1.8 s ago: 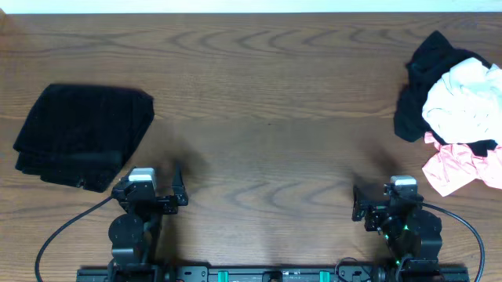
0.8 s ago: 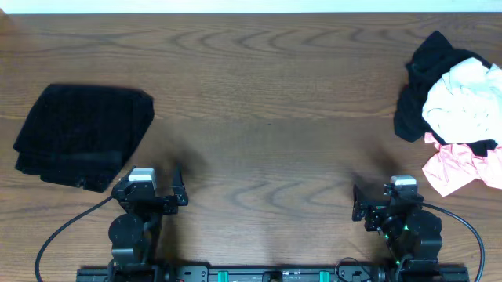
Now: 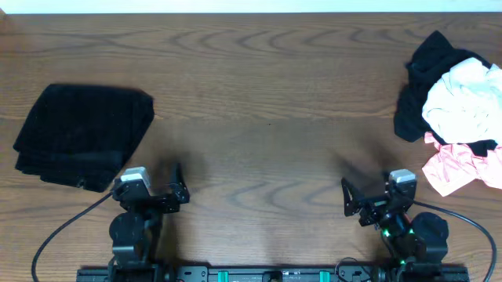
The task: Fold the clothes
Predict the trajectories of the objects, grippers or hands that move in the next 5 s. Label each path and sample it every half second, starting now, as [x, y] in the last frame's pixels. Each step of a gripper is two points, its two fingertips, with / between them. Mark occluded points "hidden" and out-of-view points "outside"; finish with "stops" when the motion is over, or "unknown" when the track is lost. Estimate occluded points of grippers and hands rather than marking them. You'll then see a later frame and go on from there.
white T-shirt with robot print: [468, 102] [468, 102] [468, 102] [468, 102] [468, 102] [443, 100] [412, 97] [388, 84] [363, 72] [330, 114] [309, 138]
robot's left gripper: [138, 171]/[176, 166] [148, 164]/[184, 158] [139, 116]/[181, 108] stops
robot's right gripper: [345, 180]/[380, 172] [341, 166]/[372, 160] [358, 117]/[399, 115] [421, 105]/[455, 121] [440, 104]/[464, 120] [443, 121]/[443, 121] outside outside outside [337, 42]/[337, 42] [295, 41]/[295, 41]

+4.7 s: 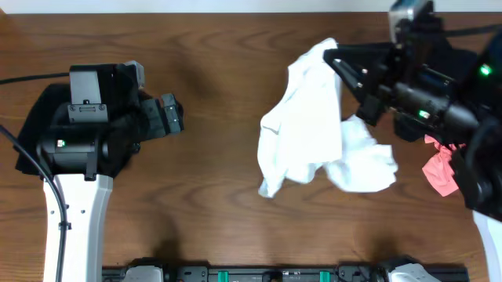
white T-shirt with robot print: [318, 133] [303, 141] [300, 139] [300, 139] [300, 139] [300, 139] [307, 132] [301, 125] [296, 125] stops
robot's left gripper: [137, 116]/[179, 108] [136, 115]/[178, 107] [136, 114]/[178, 106] [139, 114]/[180, 106] [142, 123]/[183, 114] [142, 124]/[183, 115] [142, 124]/[183, 115] [143, 126]/[183, 117] [146, 123]/[186, 114] [207, 94]/[241, 99] [241, 87]/[271, 101]
robot's right gripper: [325, 51]/[325, 51] [260, 53]/[274, 44] [297, 78]/[326, 72] [300, 129]/[325, 125] [298, 125]/[313, 122] [304, 131]/[304, 131] [303, 68]/[303, 68] [291, 34]/[291, 34] [311, 35]/[324, 31] [328, 89]/[360, 91] [341, 108]/[373, 114]

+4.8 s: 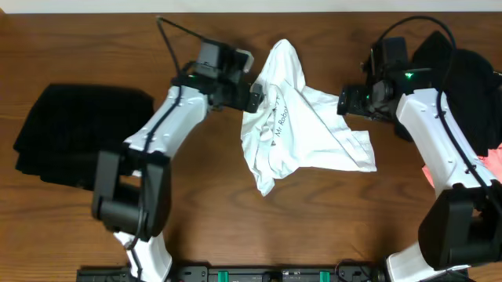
white T-shirt with robot print: [295, 127] [295, 127] [294, 127] [292, 128] [289, 129] [289, 126] [300, 113] [311, 99] [277, 121] [263, 149] [303, 137]
robot's left gripper: [233, 87]/[263, 97] [244, 90]/[268, 104] [246, 94]/[247, 94] [224, 65]/[225, 66] [199, 73]/[200, 74] [198, 73]/[198, 74] [198, 73]/[198, 74] [176, 71]/[177, 71] [110, 109]/[112, 109] [52, 122]/[54, 122] [148, 45]/[150, 45]
robot's right gripper: [339, 105]/[371, 111] [340, 107]/[372, 113] [340, 109]/[372, 115] [339, 110]/[373, 116] [333, 110]/[365, 112] [326, 99]/[345, 100] [335, 95]/[335, 95] [429, 41]/[429, 41] [482, 60]/[482, 60] outside [473, 65]/[473, 65]

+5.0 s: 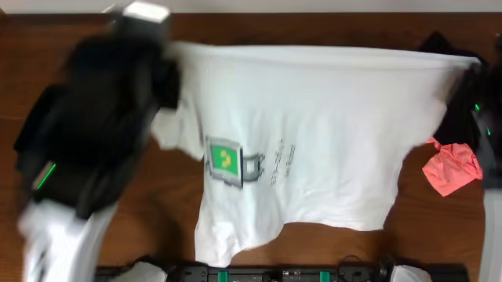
white T-shirt with robot print: [303, 137] [287, 152] [286, 154] [285, 155] [285, 154] stops
robot's left gripper: [148, 45]/[150, 45] [148, 41]/[182, 47] [129, 52]/[173, 57] [192, 83]/[199, 83] [226, 131]/[227, 131] [216, 171]/[217, 171] [213, 181]/[214, 181] [191, 180]/[192, 180] [175, 179]/[176, 178] [185, 160]/[185, 160] [193, 143]/[194, 143]
robot's right gripper: [473, 65]/[473, 65] [418, 55]/[443, 59] [394, 82]/[420, 86] [337, 101]/[338, 101] [332, 93]/[332, 93] [366, 78]/[366, 78] [368, 79]/[371, 79] [371, 81]/[382, 83] [359, 91]/[372, 92] [344, 128]/[344, 128] [353, 149]/[353, 149]

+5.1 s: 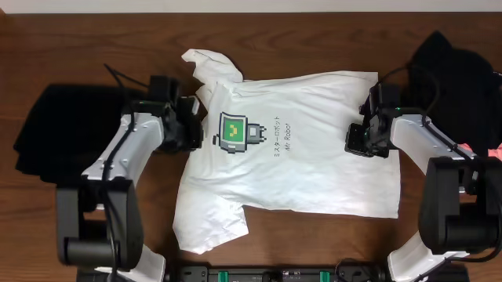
robot's left gripper: [197, 142]/[198, 142] [202, 152]/[202, 152] [169, 172]/[170, 172] [153, 160]/[154, 160] [186, 99]/[193, 98] [200, 91]/[218, 85] [211, 76]/[212, 75] [228, 64]/[231, 63] [206, 85]/[218, 76] [211, 88]/[224, 80] [217, 83]/[219, 82]
robot's right gripper: [353, 150]/[353, 150] [354, 152]/[354, 152] [368, 153]/[368, 153] [372, 135]/[372, 135] [338, 99]/[345, 100] [316, 109]/[333, 106] [318, 111]/[336, 109] [319, 115]/[336, 113] stops

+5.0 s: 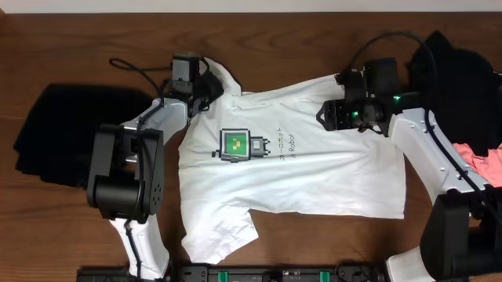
white T-shirt with robot print: [282, 154] [283, 153] [283, 154] [283, 154] [283, 154] [283, 154] [283, 154] [281, 149] [276, 145] [273, 144] [271, 144]
robot's left gripper: [217, 83]/[219, 82] [240, 53]/[240, 53] [218, 76]/[246, 68] [188, 99]/[213, 91] [185, 82]/[188, 82] [182, 91]/[183, 91] [193, 107]/[194, 107] [192, 82]/[193, 82] [175, 90]/[175, 90] [160, 105]/[160, 105] [166, 87]/[168, 87]
robot's right gripper: [318, 117]/[340, 115] [319, 118]/[340, 116] [319, 121]/[340, 120] [319, 121]/[340, 119] [319, 121]/[340, 119] [319, 121]/[340, 120] [319, 121]/[340, 119] [319, 122]/[340, 120] [331, 118]/[349, 117] [332, 123]/[338, 123] [340, 115]/[343, 115]

